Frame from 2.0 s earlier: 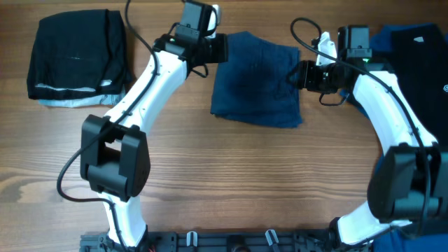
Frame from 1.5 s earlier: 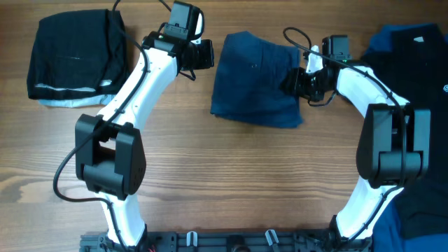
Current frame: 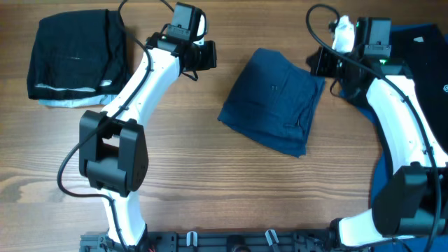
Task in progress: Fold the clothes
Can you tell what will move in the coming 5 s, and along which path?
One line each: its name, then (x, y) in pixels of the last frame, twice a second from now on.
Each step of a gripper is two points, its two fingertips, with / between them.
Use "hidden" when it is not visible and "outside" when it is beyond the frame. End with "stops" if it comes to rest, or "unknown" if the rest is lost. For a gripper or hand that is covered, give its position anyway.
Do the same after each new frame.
robot's left gripper: (211, 59)/(211, 59) (249, 56)/(250, 56) (245, 66)/(245, 66) (234, 71)/(234, 71) (244, 102)/(244, 102) (242, 104)/(242, 104) (256, 61)/(257, 61) (255, 76)/(255, 76) (257, 93)/(257, 93) (252, 131)/(252, 131) (265, 115)/(265, 115)
robot's right gripper: (308, 57)/(308, 57) (298, 94)/(299, 94) (300, 95)/(301, 95) (305, 69)/(305, 69) (279, 72)/(279, 72) (281, 59)/(282, 59) (289, 80)/(290, 80) (286, 102)/(286, 102) (313, 87)/(313, 87) (307, 93)/(307, 94) (307, 93)/(307, 93)

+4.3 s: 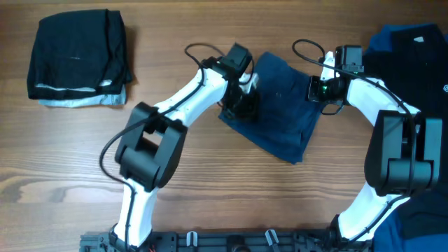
robot's left gripper: (258, 119)/(258, 119) (253, 123)/(253, 123) (277, 125)/(277, 125) (289, 127)/(289, 127) (282, 150)/(282, 150) (291, 148)/(291, 148) (288, 155)/(292, 155) (296, 140)/(296, 140) (293, 154)/(293, 154) (274, 139)/(276, 139) (250, 135)/(252, 135)
robot's right gripper: (308, 93)/(308, 93) (307, 93)/(307, 93) (306, 93)/(306, 93) (304, 93)/(305, 93) (304, 93)/(304, 93) (304, 93)/(304, 93) (304, 93)/(304, 93) (304, 93)/(304, 93) (304, 93)/(304, 93) (324, 55)/(355, 61) (324, 56)/(359, 63)

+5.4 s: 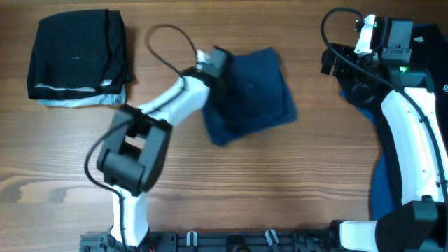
folded navy blue shorts: (246, 95) (230, 86) (230, 86) (230, 86) (230, 86) (230, 86) (230, 86) (230, 86) (232, 86) (226, 77) (211, 65)
robot's left gripper: (205, 91)/(214, 91) (171, 58)/(204, 54) (184, 98)/(215, 94) (185, 115)/(215, 108) (183, 117)/(213, 111) (178, 113)/(209, 108) (180, 102)/(211, 95) (183, 114)/(213, 108) (199, 114)/(209, 112) (203, 111)/(203, 111) (174, 75)/(174, 75)

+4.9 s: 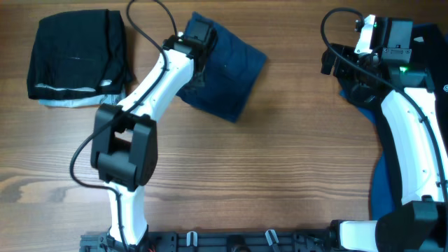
folded navy blue shorts: (219, 68) (176, 51) (129, 44) (89, 39) (80, 41) (73, 43) (75, 45) (77, 47) (79, 48) (81, 49) (83, 49)
robot's left gripper: (180, 80)/(181, 81) (140, 58)/(140, 58) (103, 53)/(104, 53) (55, 43)/(55, 43) (47, 61)/(48, 61) (46, 68)/(46, 68) (45, 68)/(45, 68) (30, 85)/(46, 66) outside (101, 47)/(101, 47) (116, 60)/(116, 60)

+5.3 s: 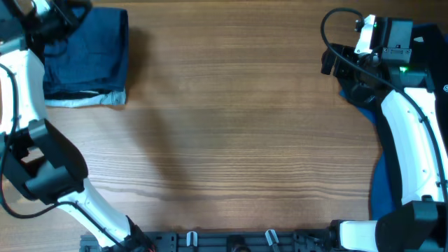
robot's left gripper: (91, 5)/(92, 5) (119, 28)/(120, 27) outside (59, 28)/(60, 27) (48, 27)/(48, 27) (47, 96)/(47, 96) (32, 72)/(32, 72) (38, 100)/(61, 64) stops

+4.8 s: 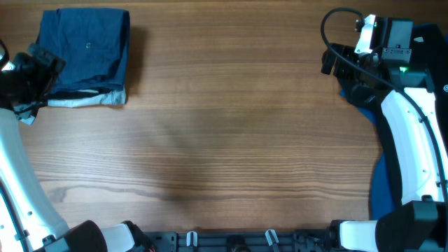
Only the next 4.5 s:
robot's left gripper: (38, 100)/(61, 64) (41, 102)/(64, 66) (85, 86)/(118, 68) (101, 140)/(131, 125) (103, 144)/(132, 130) (95, 132)/(126, 123) (104, 131)/(133, 125) (108, 129)/(138, 124) (102, 139)/(135, 129) (100, 138)/(137, 131)

